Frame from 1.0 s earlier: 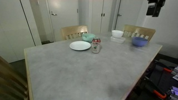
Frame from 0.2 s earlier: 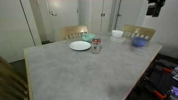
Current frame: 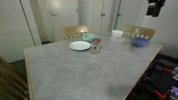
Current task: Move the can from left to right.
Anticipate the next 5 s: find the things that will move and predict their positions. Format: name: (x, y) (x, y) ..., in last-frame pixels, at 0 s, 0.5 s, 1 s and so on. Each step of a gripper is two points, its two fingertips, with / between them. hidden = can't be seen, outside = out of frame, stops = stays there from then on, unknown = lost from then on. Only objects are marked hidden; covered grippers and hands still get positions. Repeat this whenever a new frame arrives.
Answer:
gripper: (154, 16)/(150, 14) (150, 15)/(146, 13) (136, 18)/(133, 18) (117, 20)/(115, 22) (107, 25)/(104, 28) (102, 31)/(99, 34) (99, 38)/(94, 40) (95, 36)/(90, 39) (94, 35)/(89, 37) (96, 40)/(92, 43) (96, 42)/(93, 44)

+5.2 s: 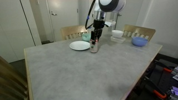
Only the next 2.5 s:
red and white soda can: (94, 45) (88, 51) (82, 57) (76, 63) (76, 69) (75, 68)
gripper: (97, 42)/(94, 44) (93, 40)/(90, 42) (85, 46)/(81, 49) (80, 56)/(77, 62) (79, 62)/(78, 70) (78, 57)/(76, 67)

